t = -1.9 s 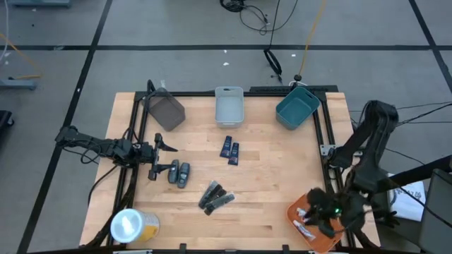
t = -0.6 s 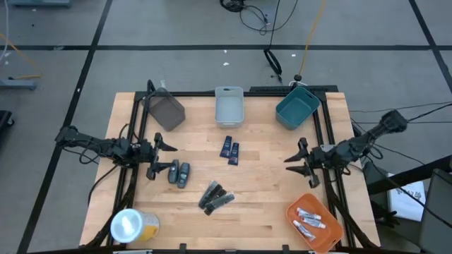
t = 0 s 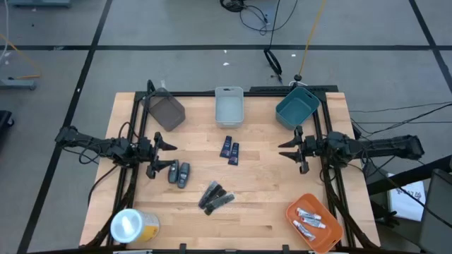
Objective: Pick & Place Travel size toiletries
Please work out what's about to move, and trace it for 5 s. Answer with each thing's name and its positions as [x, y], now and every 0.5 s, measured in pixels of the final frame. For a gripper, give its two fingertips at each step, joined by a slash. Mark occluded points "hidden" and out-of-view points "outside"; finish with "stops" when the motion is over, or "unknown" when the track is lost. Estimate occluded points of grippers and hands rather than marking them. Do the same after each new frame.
robot's left gripper: [178, 149]/[176, 162] [179, 144]/[180, 156] [176, 148]/[180, 158] [164, 166]/[174, 174] [164, 168]/[175, 174] [166, 169]/[176, 176] [167, 168]/[177, 175] [168, 168]/[175, 173] [166, 166]/[173, 171] [167, 160]/[174, 166] [198, 152]/[203, 160]

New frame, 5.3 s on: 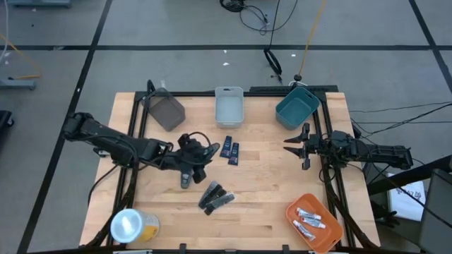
dark gray roll-on bottle: [210, 152] [194, 135] [179, 118] [167, 106] [161, 101] [164, 104] [167, 108] [169, 111] stops
robot's left gripper: [209, 150]/[213, 159] [200, 136]/[205, 143] [176, 116]/[183, 121] [159, 101]/[166, 102] [158, 101]/[165, 101] [159, 99]/[167, 100] [161, 106]/[169, 107] [161, 108]/[171, 111] [164, 107]/[171, 110] [171, 106]/[173, 107] [185, 119]/[185, 119]

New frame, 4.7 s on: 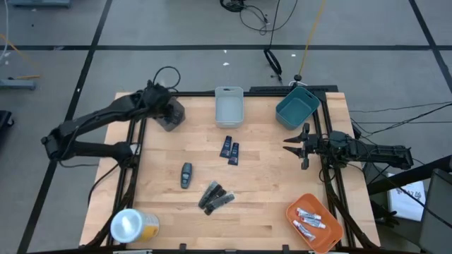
robot's left gripper: [174, 108]/[175, 108] [192, 130]/[192, 130] [197, 157]/[197, 157] [189, 170]/[189, 170] [186, 173]/[186, 173] [185, 174]/[185, 174] [187, 174]/[187, 174] [186, 171]/[191, 177] [181, 169]/[191, 173] stops

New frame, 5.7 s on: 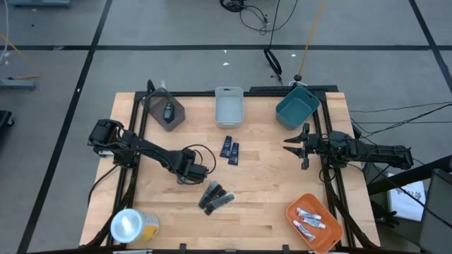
dark gray roll-on bottle: [184, 173] hidden hidden hidden [192, 151] [182, 154] [179, 150] [175, 135] [170, 119] [164, 109] [160, 104]
robot's left gripper: [181, 167]/[189, 171] [181, 166]/[188, 171] [191, 162]/[197, 168] [201, 153]/[207, 160] [191, 147]/[196, 155] [188, 153]/[190, 162] [182, 150]/[183, 159] [179, 133]/[182, 141] [170, 113]/[176, 117] [157, 102]/[165, 103] [154, 97]/[163, 98]

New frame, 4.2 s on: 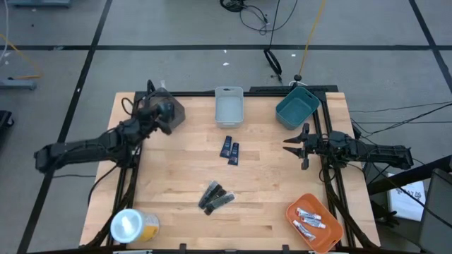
dark gray roll-on bottle: [167, 111] [162, 107] [158, 102] [159, 106] [160, 109] [160, 110] [160, 111] hidden [160, 111] stops
robot's left gripper: [164, 106]/[171, 109] [158, 102]/[165, 103] [155, 96]/[163, 97] [156, 101]/[164, 102] [155, 103]/[163, 104] [154, 104]/[164, 105] [158, 101]/[169, 103] [171, 97]/[181, 102] [184, 111]/[191, 120] [192, 143]/[194, 155] [182, 151]/[182, 159]

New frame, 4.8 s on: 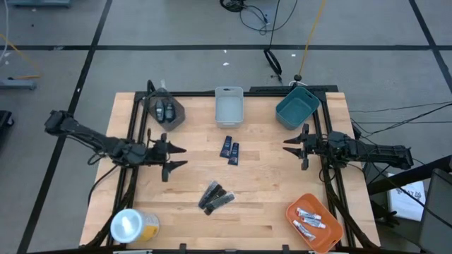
robot's left gripper: [187, 151]/[188, 161] [179, 155]/[179, 161] stops
robot's right gripper: [283, 147]/[283, 142] [282, 148]/[283, 143] [271, 145]/[272, 137] [250, 147]/[250, 136] [239, 156]/[235, 147] [239, 155]/[235, 146] [242, 161]/[239, 153] [242, 161]/[240, 156] [240, 159]/[239, 156] [238, 156]/[237, 152] [244, 152]/[244, 148]

